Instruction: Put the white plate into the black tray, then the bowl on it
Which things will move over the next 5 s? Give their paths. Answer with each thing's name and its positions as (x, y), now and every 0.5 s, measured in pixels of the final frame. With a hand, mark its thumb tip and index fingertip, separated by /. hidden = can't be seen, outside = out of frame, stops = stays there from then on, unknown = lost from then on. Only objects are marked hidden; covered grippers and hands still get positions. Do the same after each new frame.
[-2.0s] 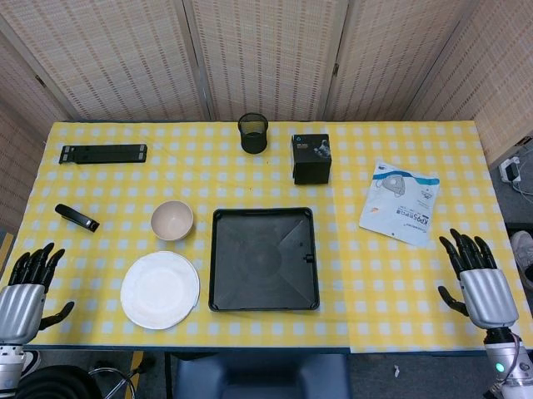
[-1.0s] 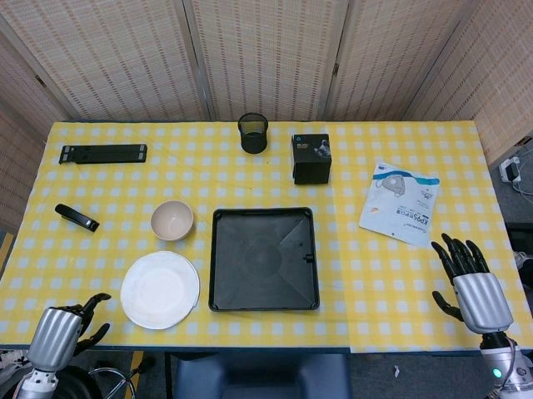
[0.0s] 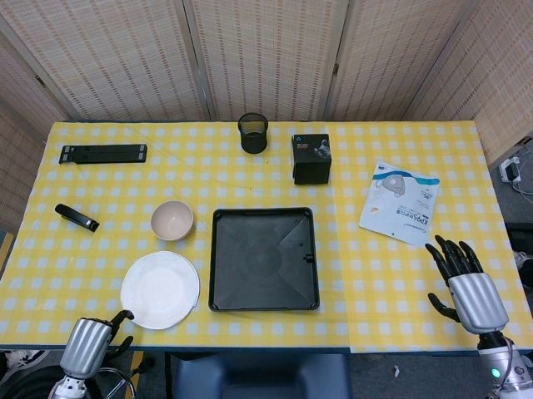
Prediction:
white plate: (160, 290) (160, 290) (160, 290) (160, 290) (158, 289) (154, 286) (133, 275) (139, 264) (197, 262) (232, 260) (257, 264)
left hand: (132, 337)/(132, 318) (143, 336)/(146, 318) (148, 333)/(152, 317) (147, 329)/(150, 316) (144, 325)/(146, 315) (137, 318)/(138, 312) (117, 308)/(116, 304) (122, 299)/(122, 293) (174, 295)/(175, 289) (210, 290)/(212, 283) (236, 289)/(239, 283)
right hand: (429, 294)/(426, 244) (431, 294)/(429, 244) (432, 293)/(431, 243) (434, 292)/(434, 242) (435, 292)/(435, 241) (436, 291)/(436, 240) (436, 292)/(435, 241) (437, 293)/(439, 242) (444, 295)/(448, 244) (464, 291)/(477, 239) (489, 290)/(511, 237)

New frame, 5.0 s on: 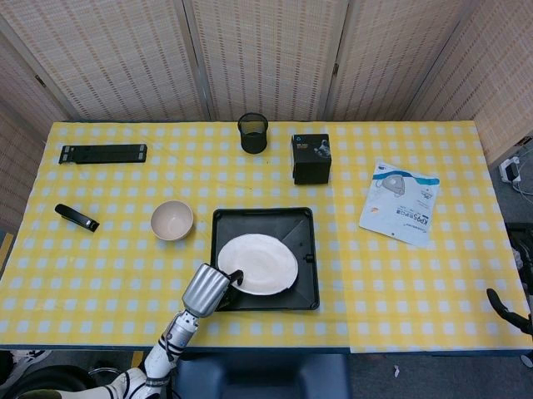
white plate: (257, 264) (267, 262) stops
beige bowl: (172, 220) (172, 220) (172, 220) (172, 220) (172, 220) (172, 220) (172, 220) (173, 220) (181, 223) (198, 234) (224, 247)
left hand: (236, 289)/(239, 283) (248, 287)/(252, 279) (252, 289)/(258, 273) (236, 289)/(244, 266) (199, 266)/(204, 248) (175, 253)/(178, 237) (171, 242)/(171, 231) (172, 240)/(171, 237) (178, 244)/(177, 240) (193, 257)/(192, 252) (217, 271)/(217, 267)
right hand: (489, 290)/(511, 237) (494, 292)/(517, 239) (489, 297)/(510, 243) (482, 300)/(501, 246) (470, 299)/(483, 246) (459, 298)/(467, 246) (461, 296)/(467, 243) (460, 295)/(467, 243) (459, 297)/(465, 244) (457, 303)/(463, 250) (454, 315)/(459, 263)

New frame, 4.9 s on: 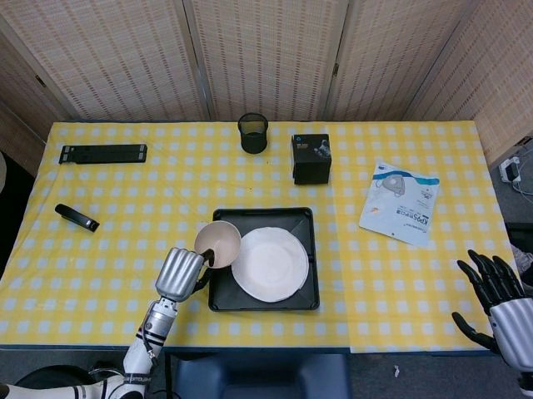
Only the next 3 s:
beige bowl: (217, 244) (252, 259) (272, 261) (278, 261) stops
left hand: (211, 268)/(211, 264) (243, 280)/(244, 277) (260, 282)/(261, 277) (266, 281)/(269, 274) (265, 283)/(278, 259) (218, 272)/(229, 237) (123, 283)/(120, 239)
right hand: (453, 313)/(458, 261) (457, 323)/(461, 270) (474, 328)/(484, 275) (480, 331)/(492, 276) (479, 329)/(490, 274) (470, 324)/(478, 269) (444, 308)/(445, 256)

